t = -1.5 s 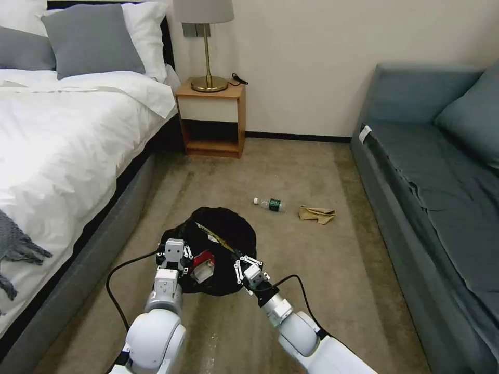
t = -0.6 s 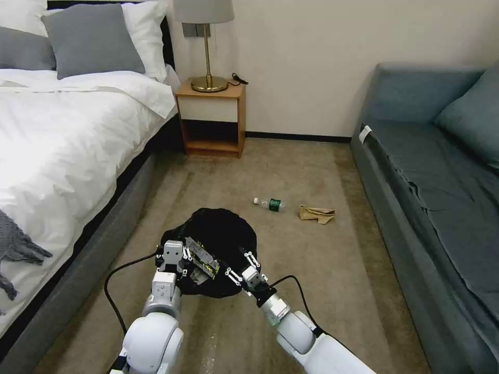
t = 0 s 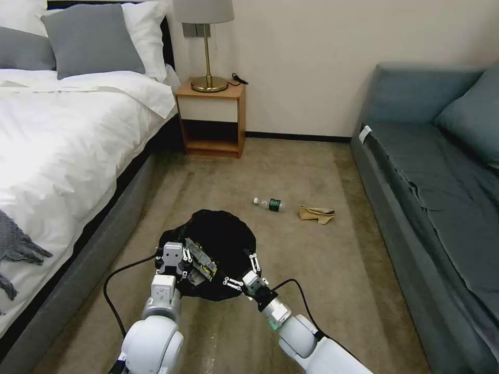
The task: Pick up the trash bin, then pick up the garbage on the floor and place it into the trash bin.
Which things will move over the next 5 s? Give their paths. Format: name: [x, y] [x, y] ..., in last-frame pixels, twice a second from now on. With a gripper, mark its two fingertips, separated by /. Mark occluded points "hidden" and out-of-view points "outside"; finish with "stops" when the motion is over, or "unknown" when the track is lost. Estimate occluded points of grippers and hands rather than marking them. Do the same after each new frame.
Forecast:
trash bin with black liner: [209, 255] [204, 253] [200, 251] [197, 251] [195, 252] [193, 252] [192, 253] [194, 254] [193, 255] [190, 251] [188, 247]
silver and yellow snack wrapper: [200, 259] [195, 257] [191, 255] [189, 256] [187, 257] [185, 258] [184, 259] [186, 260] [186, 260] [183, 256] [181, 252]
red and white carton: [199, 272] [195, 271] [190, 269] [188, 270] [187, 271] [185, 272] [184, 273] [185, 274] [185, 274] [182, 270] [180, 266]
plastic bottle with green label: [270, 204] [270, 204] [270, 204] [270, 204] [270, 204] [270, 204] [270, 204] [270, 204] [270, 206] [270, 212] [271, 218]
crumpled brown paper: [317, 214] [317, 214] [317, 214] [317, 214] [317, 214] [317, 214] [317, 214] [317, 214] [318, 216] [319, 222] [322, 229]
robot's left gripper: [181, 237]/[182, 237] [177, 237]/[178, 237] [169, 235]/[171, 236] [161, 233]/[163, 233] [161, 235]/[163, 235] [162, 238]/[164, 238] [161, 240]/[162, 240] [162, 240]/[163, 240] [162, 242]/[164, 242] [159, 237]/[160, 237] [157, 233]/[159, 233]
robot's right gripper: [239, 246]/[218, 265] [252, 232]/[230, 248] [291, 220]/[264, 236] [328, 225]/[301, 237] [346, 256]/[320, 263] [348, 271]/[323, 278] [351, 272]/[325, 279] [358, 271]/[332, 278] stops

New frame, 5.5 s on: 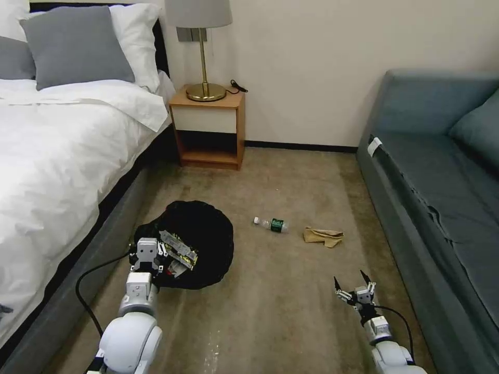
plastic bottle with green label: [271, 224] [273, 234] [275, 245] [277, 257] [278, 269] [280, 281] [281, 288] stops
crumpled brown paper: [324, 237] [327, 248] [331, 259] [336, 273] [340, 287] [344, 301] [348, 309] stops
robot's right gripper: [362, 273]/[336, 279] [363, 272]/[337, 278] [362, 270]/[336, 277] [362, 269]/[335, 276] [361, 265]/[335, 273] [354, 254]/[329, 266] [333, 250]/[314, 268] [301, 251]/[287, 275] [290, 271]/[281, 298] [292, 274]/[285, 301] [289, 270]/[282, 296]

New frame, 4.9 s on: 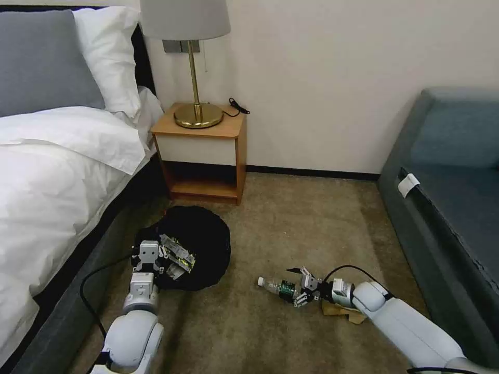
trash bin with black liner: [184, 248] [184, 245] [184, 246] [183, 247] [183, 247] [184, 247] [184, 247] [189, 246] [196, 242] [202, 242] [204, 243]
silver and yellow snack wrapper: [177, 252] [178, 251] [178, 252] [177, 253] [177, 252] [178, 252] [178, 251] [182, 249] [190, 246] [195, 246] [197, 247]
red and white carton: [176, 266] [177, 264] [177, 265] [176, 266] [176, 266] [177, 266] [176, 265] [180, 264] [188, 260] [194, 260] [195, 261]
plastic bottle with green label: [281, 288] [281, 288] [281, 288] [281, 288] [280, 287] [279, 281] [276, 256] [272, 226] [239, 217] [209, 225] [208, 232]
robot's left gripper: [155, 235]/[157, 235] [156, 233]/[157, 233] [156, 234]/[157, 234] [155, 234]/[157, 234] [155, 234]/[156, 234] [156, 234]/[157, 234] [156, 234]/[157, 234] [161, 234]/[162, 234] [169, 231]/[171, 231] [178, 230]/[179, 230] [177, 229]/[179, 230]
robot's right gripper: [289, 271]/[283, 297] [283, 272]/[276, 298] [279, 274]/[272, 299] [278, 279]/[274, 295] [277, 285]/[276, 290] [275, 279]/[273, 284] [272, 249]/[269, 253] [272, 219]/[269, 223] [240, 210]/[236, 215] [207, 225]/[203, 230] [208, 232]/[203, 237]

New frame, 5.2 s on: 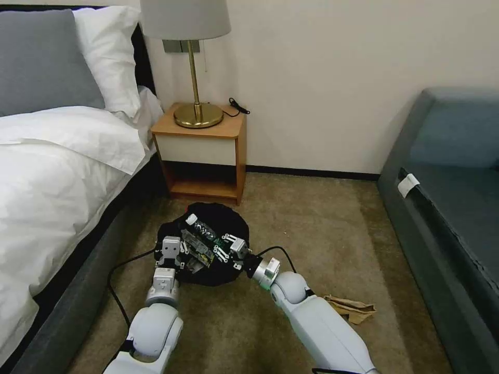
trash bin with black liner: [204, 244] [205, 245] [203, 249] [199, 250] [195, 251] [192, 253] [193, 255] [194, 258] [194, 261] stops
silver and yellow snack wrapper: [197, 248] [198, 249] [195, 254] [192, 256] [190, 258] [188, 260] [189, 262] [190, 265] [190, 268] stops
red and white carton: [195, 262] [196, 263] [196, 266] [192, 267] [188, 269] [186, 271] [186, 273] [187, 276] [187, 279] stops
plastic bottle with green label: [207, 235] [210, 237] [203, 251] [202, 252] [202, 253] [202, 255] [203, 257] [204, 259] stops
robot's left gripper: [177, 230]/[178, 230] [178, 232]/[179, 232] [176, 234]/[177, 234] [170, 232]/[171, 232] [168, 234]/[169, 235] [164, 240]/[165, 240] [164, 243]/[166, 243] [167, 245]/[169, 245] stops
robot's right gripper: [208, 232]/[204, 237] [215, 229]/[204, 242] [222, 227]/[202, 250] [240, 214]/[219, 237] [273, 226]/[260, 252] [282, 251]/[274, 279] [307, 278]/[306, 309] [326, 285]/[327, 315] [333, 288]/[335, 318] [340, 290]/[341, 319] [346, 294]/[348, 317]

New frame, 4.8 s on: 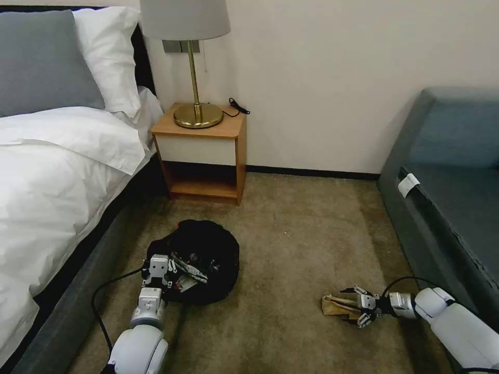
trash bin with black liner: [194, 262] [194, 263] [194, 264] [195, 264] [194, 260] [194, 258] [194, 258] [193, 256] [193, 255] [193, 251] [193, 249]
silver and yellow snack wrapper: [190, 269] [190, 270] [190, 271] [191, 270] [189, 265] [189, 263] [189, 262] [187, 259] stops
red and white carton: [186, 280] [186, 281] [186, 282] [187, 282] [186, 277] [186, 275] [186, 274] [185, 272] [186, 271] stops
crumpled brown paper: [348, 309] [348, 309] [350, 311] [349, 303] [337, 268] [315, 224] [283, 189] [233, 200] [202, 218] [196, 228] [200, 239]
robot's left gripper: [166, 248]/[168, 248] [166, 248]/[168, 248] [166, 249]/[168, 249] [166, 249]/[168, 249] [165, 246]/[166, 246] [164, 244]/[165, 244] [163, 244]/[165, 244] [162, 242]/[163, 242] [165, 241]/[166, 241] [163, 238]/[164, 238] [162, 237]/[163, 237]
robot's right gripper: [344, 291]/[345, 320] [348, 302]/[349, 315] [352, 310]/[352, 311] [353, 304]/[353, 304] [340, 261]/[340, 262] [316, 224]/[316, 224] [286, 190]/[286, 190] [243, 205]/[243, 205] [205, 222]/[205, 222] [204, 234]/[204, 234] [214, 237]/[209, 243]

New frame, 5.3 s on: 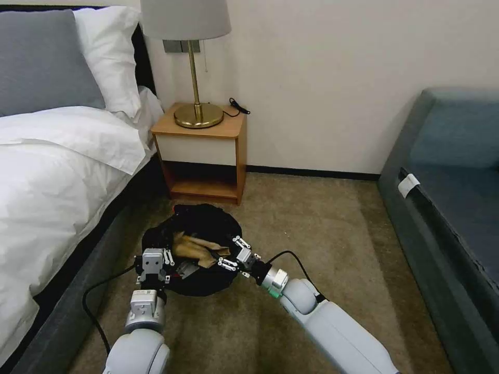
trash bin with black liner: [193, 249] [196, 252] [196, 251] [199, 249] [202, 247] [212, 239] [223, 229] [225, 230] [225, 231] [228, 234] [231, 236]
silver and yellow snack wrapper: [188, 258] [189, 256] [189, 255] [192, 253] [194, 251] [205, 245] [218, 237] [228, 238] [228, 240] hidden hidden
plastic bottle with green label: hidden [206, 249] [207, 249] [209, 247] [212, 246] [221, 239] [233, 231] [240, 227] [240, 228] hidden hidden
crumpled brown paper: [200, 250] [198, 266] [200, 265] [202, 263] [205, 261] [216, 253] [229, 243] [235, 236] [235, 237] [237, 236] [239, 236]
robot's left gripper: [162, 237]/[163, 237] [164, 239]/[165, 239] [165, 238]/[167, 238] [170, 238]/[172, 238] [171, 235]/[172, 235] [178, 233]/[179, 232] [186, 226]/[187, 226] [194, 234]/[194, 233] [196, 234]/[197, 234] [190, 241]/[200, 232] [181, 248]/[201, 229]
robot's right gripper: [220, 234]/[209, 249] [232, 222]/[210, 248] [251, 210]/[227, 232] [296, 194]/[270, 208] [320, 204]/[294, 212] [342, 215]/[316, 218] [348, 220]/[321, 223] [349, 218]/[322, 221] [353, 223]/[325, 225] [356, 225]/[328, 227] [357, 231]/[328, 234]

